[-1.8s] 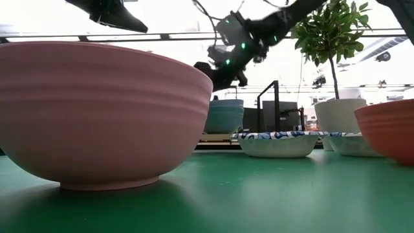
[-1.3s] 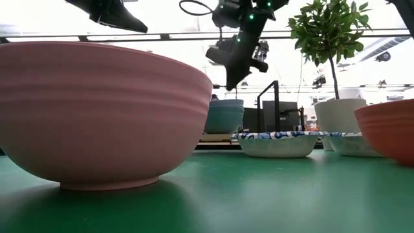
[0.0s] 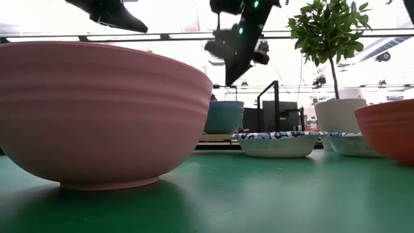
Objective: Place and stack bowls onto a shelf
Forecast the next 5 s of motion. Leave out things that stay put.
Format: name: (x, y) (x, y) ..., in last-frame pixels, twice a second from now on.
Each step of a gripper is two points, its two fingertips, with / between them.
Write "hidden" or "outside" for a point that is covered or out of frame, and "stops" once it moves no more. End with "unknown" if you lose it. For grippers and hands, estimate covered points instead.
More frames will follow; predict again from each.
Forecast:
pink bowl: (98, 112) (98, 112) (98, 112) (98, 112) (98, 112) (137, 74) (206, 36) (220, 73) (216, 91) (216, 99) (216, 102)
robot's left gripper: (147, 30)/(147, 29) (151, 22)/(151, 19) (171, 36)/(169, 28) (135, 88)/(127, 78) (128, 123)/(114, 112) (128, 104)/(127, 104) (214, 42)/(214, 42) (202, 75)/(202, 75) (203, 88)/(203, 88) stops
robot's right gripper: (228, 85)/(228, 85) (240, 75)/(240, 75) (274, 82)/(274, 83) (280, 76)/(280, 76) (284, 79)/(284, 79) (284, 79)/(284, 79) (287, 80)/(287, 80) (291, 78)/(291, 78) (294, 80)/(294, 80) stops

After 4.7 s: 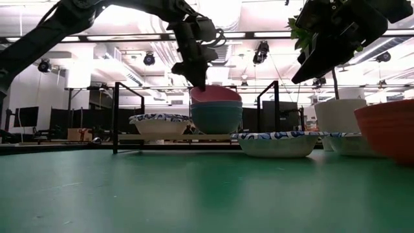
robot's left gripper: (201, 90)/(203, 90) (201, 84)/(204, 83) (205, 78)/(205, 78) (209, 89)/(209, 89) (210, 92)/(210, 92) (225, 91)/(225, 91) (222, 92)/(222, 92) (196, 79)/(196, 79) (192, 82)/(192, 82) (189, 96)/(189, 96) (194, 89)/(194, 89)
robot's right gripper: (294, 81)/(294, 81) (294, 81)/(294, 81) (293, 81)/(293, 81) (294, 82)/(294, 82) (294, 82)/(294, 82) (294, 82)/(294, 82) (293, 82)/(293, 82) (301, 101)/(301, 101) (310, 108)/(310, 108) (309, 104)/(309, 104) (307, 102)/(307, 102)

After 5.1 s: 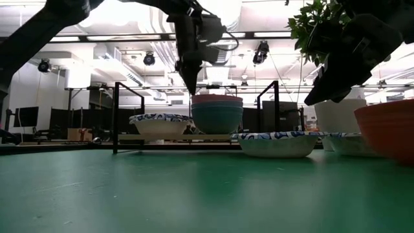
white paper bowl with blue pattern: (278, 144) (278, 144) (278, 144) (278, 144) (278, 144) (277, 144) (268, 137) (231, 103) (163, 45) (160, 93) (161, 109)
robot's left gripper: (193, 93)/(193, 93) (200, 81)/(200, 81) (242, 73)/(242, 73) (254, 93)/(254, 92) (265, 106)/(265, 104) (267, 135)/(267, 137) (264, 142)/(264, 143) (219, 68)/(219, 68) (161, 33)/(161, 33) (161, 88)/(161, 88) (163, 93)/(163, 96)
robot's right gripper: (307, 102)/(307, 102) (307, 102)/(307, 102) (305, 83)/(305, 83) (307, 65)/(307, 65) (307, 68)/(307, 68) stops

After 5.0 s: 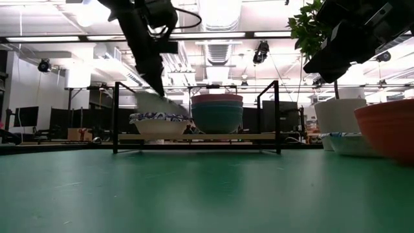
white paper bowl with blue pattern: (161, 109) (161, 113) (160, 117) stops
orange bowl: (402, 131) (402, 131) (402, 131) (402, 131) (402, 131) (402, 131) (402, 131) (394, 123) (373, 103) (246, 41) (221, 50)
robot's left gripper: (163, 93)/(163, 96) (176, 76)/(178, 75) (190, 22)/(182, 19) outside outside outside stops
robot's right gripper: (307, 69)/(307, 69) (300, 67)/(300, 67) (288, 36)/(288, 36) (273, 10)/(273, 10) (349, 67)/(349, 67) (370, 87)/(381, 91) (370, 100)/(385, 102) (379, 130)/(385, 129) (355, 89)/(355, 90) (215, 16)/(215, 16) (212, 46)/(212, 46)

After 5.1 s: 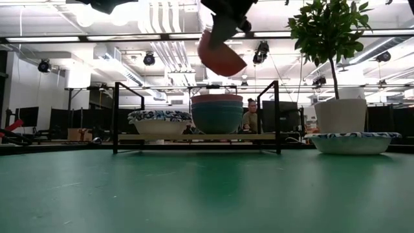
orange bowl: (221, 55) (222, 62) (225, 68) (225, 79) (218, 88) (218, 92) (220, 95) (220, 95) (220, 96) (220, 100) (221, 101)
robot's right gripper: (210, 48)/(210, 48) (212, 57)/(212, 57) (210, 56)/(210, 56) (208, 56)/(213, 57) (202, 50)/(208, 52) (201, 75)/(202, 75) (199, 79)/(199, 79) (193, 73)/(193, 73) (209, 80)/(209, 80) (211, 59)/(211, 59) (262, 34)/(262, 34)

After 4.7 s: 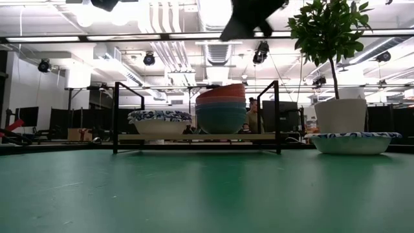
robot's left gripper: outside outside (236, 36)/(239, 35) (247, 67)/(247, 67) (242, 84)/(242, 84) (243, 62)/(243, 62) (209, 23)/(209, 23) (188, 22)/(188, 22) (186, 30)/(186, 30) (185, 31)/(185, 31) (178, 35)/(178, 35)
robot's right gripper: (220, 41)/(220, 41) (279, 24)/(279, 24) (291, 18)/(291, 18) (296, 28)/(296, 28) (297, 30)/(297, 30) (299, 38)/(299, 38) (311, 70)/(311, 70) (338, 99)/(338, 99) (345, 94)/(345, 94) (350, 109)/(348, 110) (343, 141)/(343, 138)

